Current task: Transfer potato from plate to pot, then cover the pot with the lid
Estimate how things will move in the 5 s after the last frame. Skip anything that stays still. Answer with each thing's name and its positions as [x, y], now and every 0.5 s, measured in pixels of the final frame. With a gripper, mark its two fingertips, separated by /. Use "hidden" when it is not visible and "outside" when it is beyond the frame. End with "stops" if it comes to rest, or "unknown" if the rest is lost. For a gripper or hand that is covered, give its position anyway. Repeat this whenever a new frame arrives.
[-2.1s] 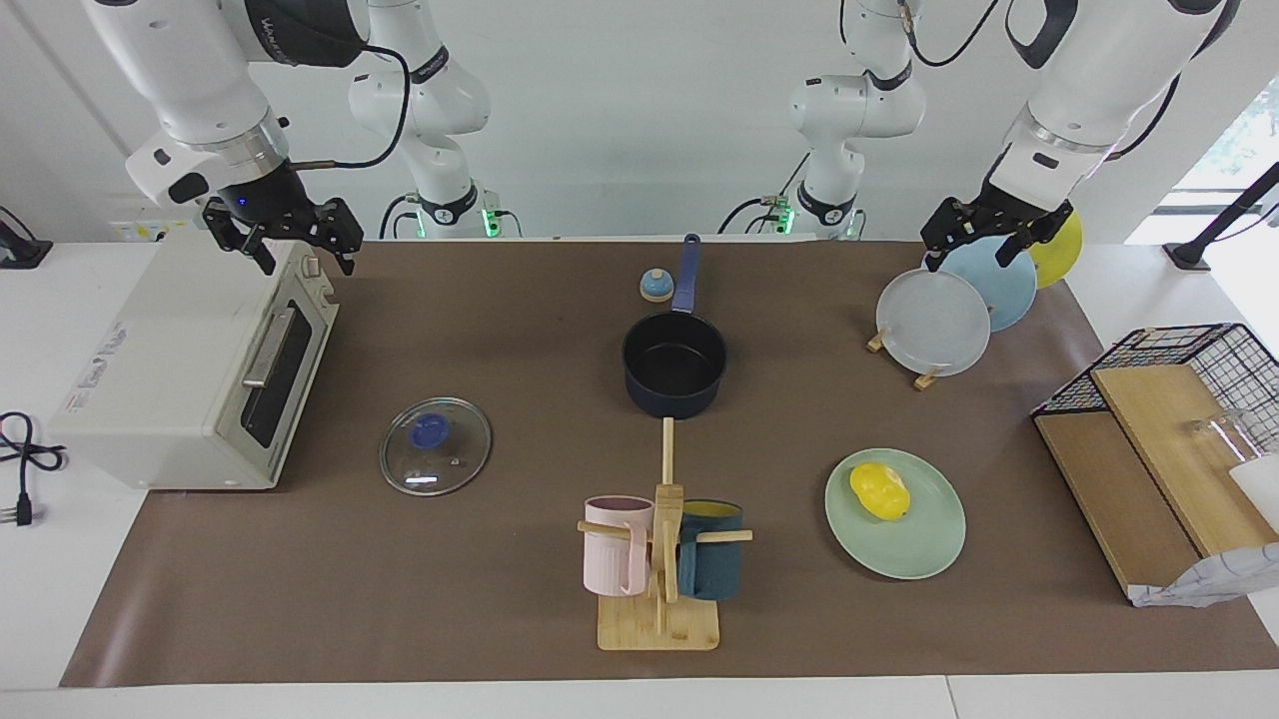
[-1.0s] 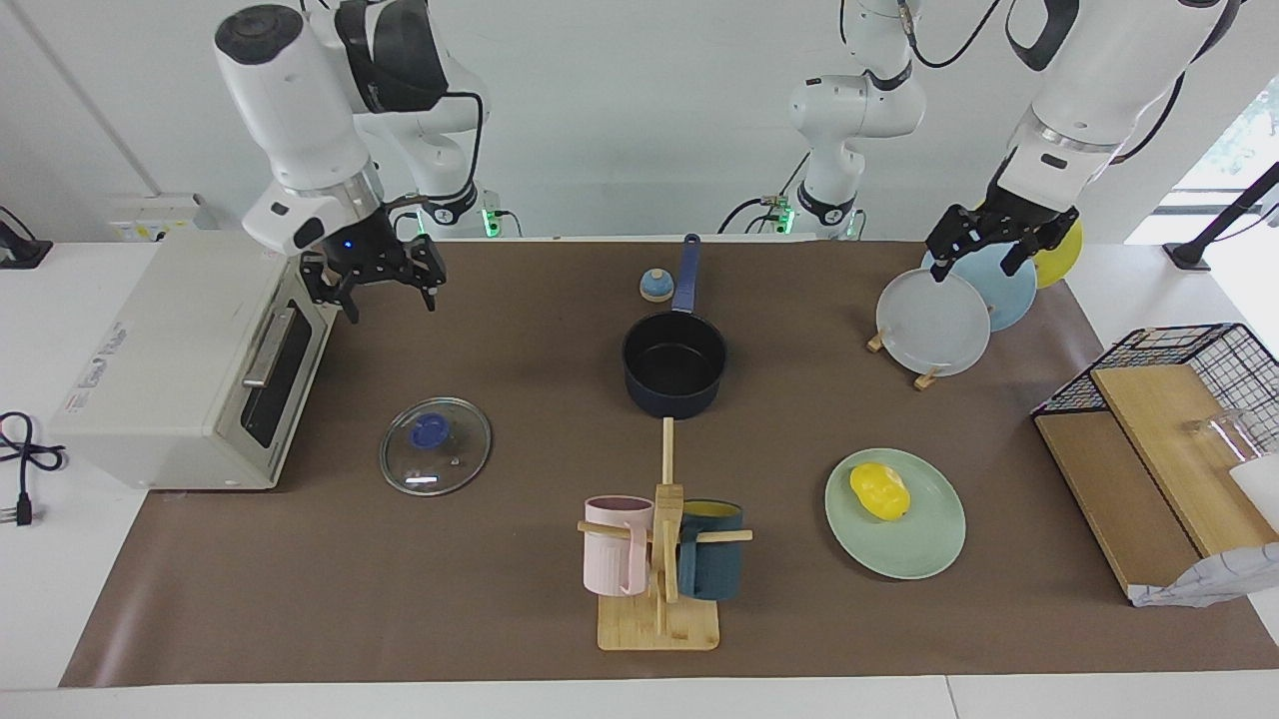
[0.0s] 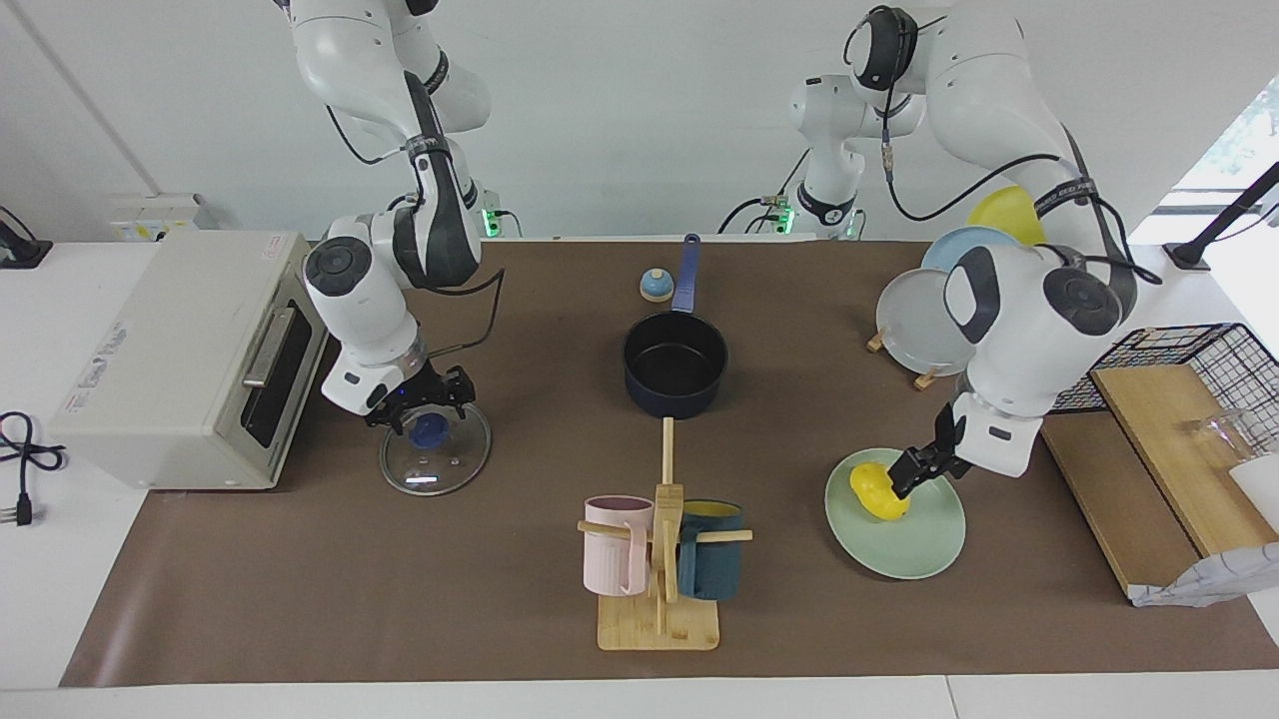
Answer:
yellow potato: [879, 489] [879, 489] [879, 489] [882, 488] [838, 443] [763, 369] [696, 348] [678, 349] stops
glass lid with blue knob: [436, 445] [436, 445] [436, 445] [436, 445] [436, 445] [436, 445] [437, 441] [446, 422] [455, 409] [456, 404] [457, 397]
robot's left gripper: [898, 502]/[948, 481] [878, 515]/[924, 491] [868, 508]/[913, 485] [875, 503]/[905, 487] [884, 452]/[919, 438] [725, 362]/[764, 356] [664, 349]/[700, 349] [660, 353]/[694, 354] [653, 358]/[687, 359] [651, 358]/[687, 360] [648, 356]/[698, 360]
robot's right gripper: [402, 431]/[460, 417] [400, 432]/[456, 419] [402, 434]/[455, 421] [402, 438]/[454, 426] [404, 439]/[453, 427] [410, 439]/[449, 430] [407, 436]/[447, 426] [425, 415]/[467, 402] [433, 401]/[475, 387] [432, 392]/[475, 379] [429, 386]/[473, 373]

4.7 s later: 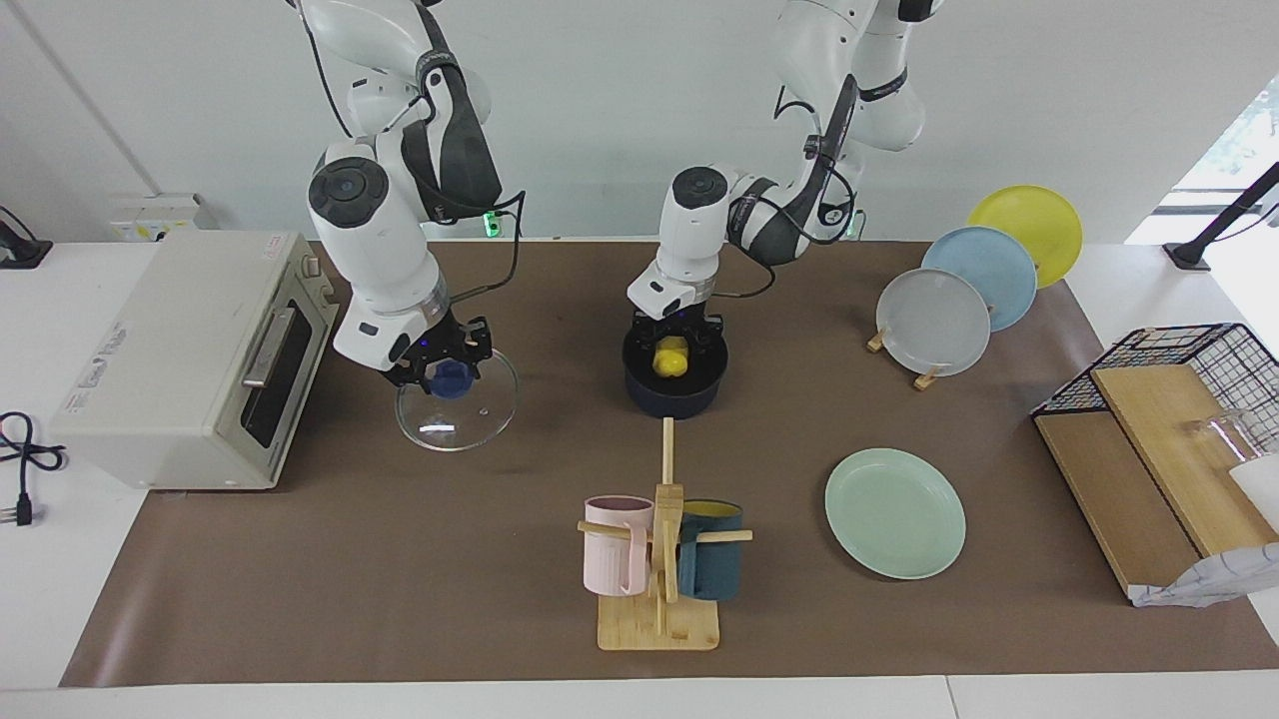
glass lid with blue knob: [454, 399] [459, 396] [527, 373] [619, 347] [689, 335] [688, 344] [670, 349] stops
robot's left gripper: [649, 357]/[690, 360] [660, 353]/[712, 355] [724, 323]/[785, 318] [836, 296]/[899, 289] [910, 282]/[977, 278] [962, 261]/[1030, 258] [949, 258]/[1017, 252] [944, 260]/[1012, 255] stops
robot's right gripper: [431, 390]/[474, 377] [432, 386]/[476, 372] [496, 359]/[541, 348] [589, 334]/[633, 327] [685, 319]/[725, 318] [667, 333]/[707, 334] stops

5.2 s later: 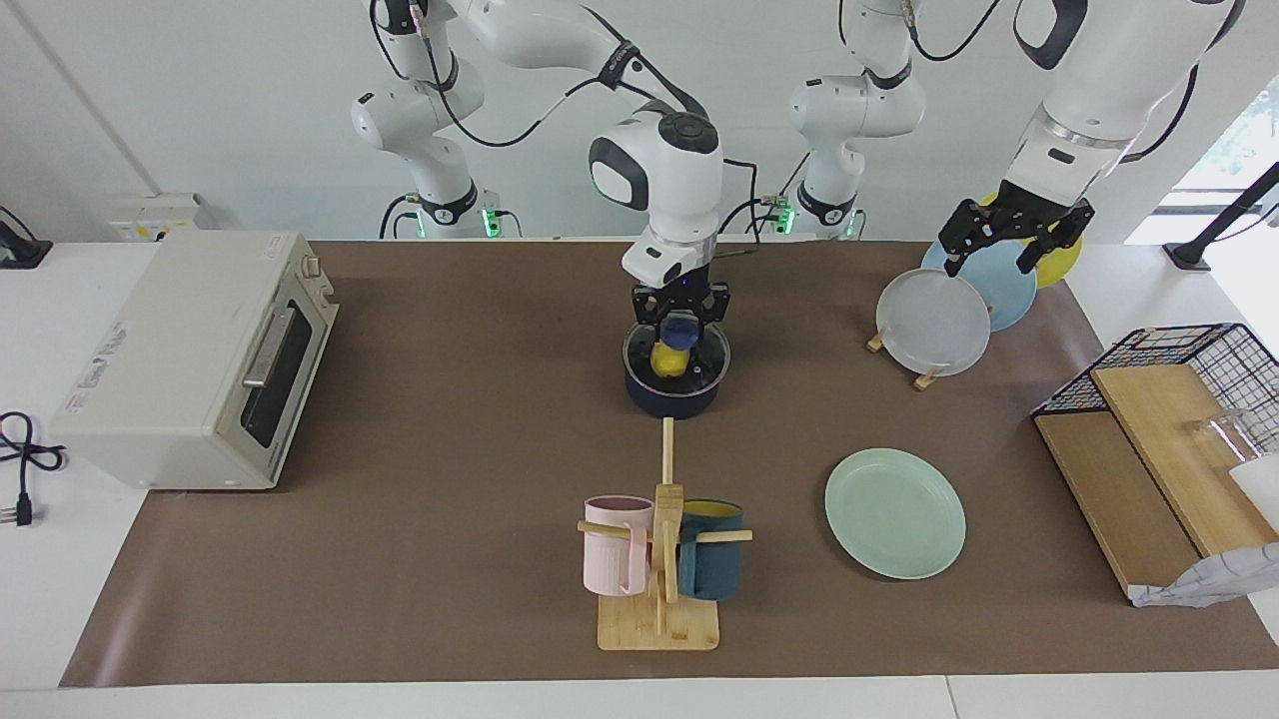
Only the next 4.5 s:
robot's left gripper: [955, 270]/[1023, 266] [957, 270]/[1024, 265] [959, 269]/[1027, 265] [963, 264]/[1032, 259] [969, 241]/[1039, 236] [955, 258]/[1022, 253] stops
robot's right gripper: [660, 340]/[698, 338] [660, 340]/[698, 339] [643, 342]/[700, 341] [565, 318]/[630, 321] [361, 262]/[436, 263] [301, 246]/[377, 247] [293, 248]/[368, 249] [294, 250]/[367, 250] [270, 250]/[343, 252] [266, 253]/[339, 253]

